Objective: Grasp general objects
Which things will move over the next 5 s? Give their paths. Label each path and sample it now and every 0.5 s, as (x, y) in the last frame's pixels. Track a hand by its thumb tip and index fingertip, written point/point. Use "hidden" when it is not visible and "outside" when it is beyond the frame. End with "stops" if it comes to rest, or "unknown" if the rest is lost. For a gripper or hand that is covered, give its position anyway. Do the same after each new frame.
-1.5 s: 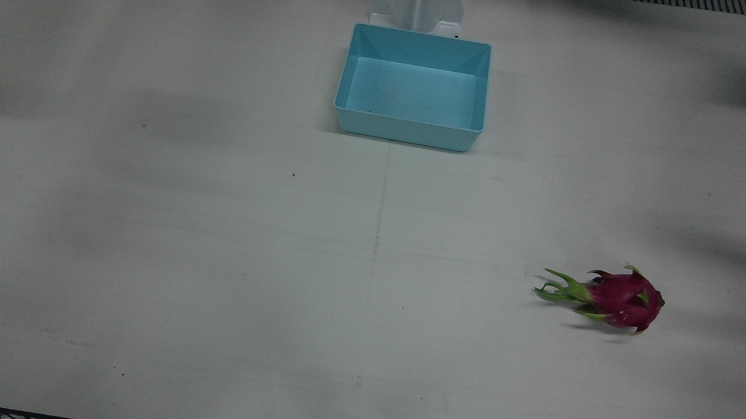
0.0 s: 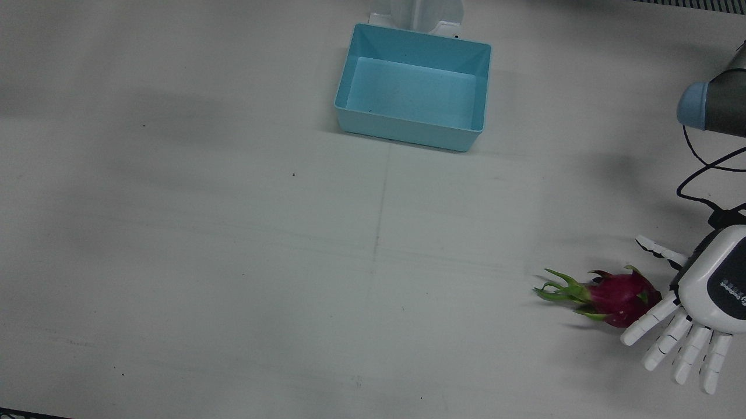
pink dragon fruit: (613, 298) (613, 298) (613, 298) (612, 296) (608, 287) (603, 278) (551, 230) (516, 177) (489, 124) (463, 71) (449, 57)
white robot hand: (638, 240)/(625, 340) (635, 245)/(622, 341) (632, 250)/(620, 342) (629, 252)/(618, 341) (623, 242)/(617, 328) (617, 232)/(616, 315) (570, 193)/(554, 267) (538, 146)/(513, 215) (514, 96)/(481, 161) (490, 46)/(449, 108) (475, 33)/(434, 95)

